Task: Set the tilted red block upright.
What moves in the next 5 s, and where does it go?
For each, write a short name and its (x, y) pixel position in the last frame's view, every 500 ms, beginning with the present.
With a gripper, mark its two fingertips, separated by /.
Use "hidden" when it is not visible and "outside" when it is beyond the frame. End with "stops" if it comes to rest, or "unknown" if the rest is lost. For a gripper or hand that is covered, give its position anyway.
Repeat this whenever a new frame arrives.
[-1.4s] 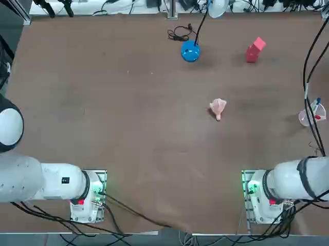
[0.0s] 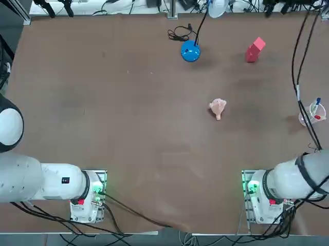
right gripper: (267, 17)/(283, 14) (263, 24)/(273, 21) (259, 31)/(264, 27) (257, 38)/(259, 34) (257, 43)/(259, 38) (257, 45)/(260, 40) (257, 47)/(259, 43) (256, 49)/(258, 44) stops

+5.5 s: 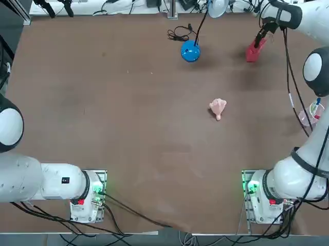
right gripper: (256, 48)/(260, 43) (253, 44)/(261, 38) (251, 42)/(263, 39) (253, 43)/(264, 41) (253, 45)/(265, 43) stops

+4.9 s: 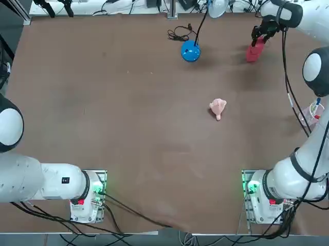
right gripper: (253, 46)/(264, 43) (252, 46)/(263, 43) (252, 47)/(263, 44) (252, 47)/(263, 44) (252, 46)/(263, 43) (252, 46)/(263, 43) (252, 46)/(263, 43) (252, 47)/(263, 44) (251, 47)/(264, 45) (251, 46)/(264, 45) (254, 38)/(266, 37)

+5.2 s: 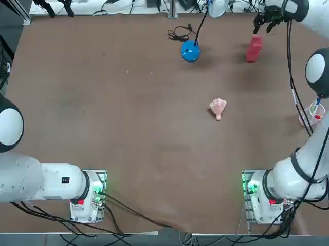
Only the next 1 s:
right gripper: (255, 34)/(268, 33) (256, 22)/(269, 19) (261, 12)/(276, 9)

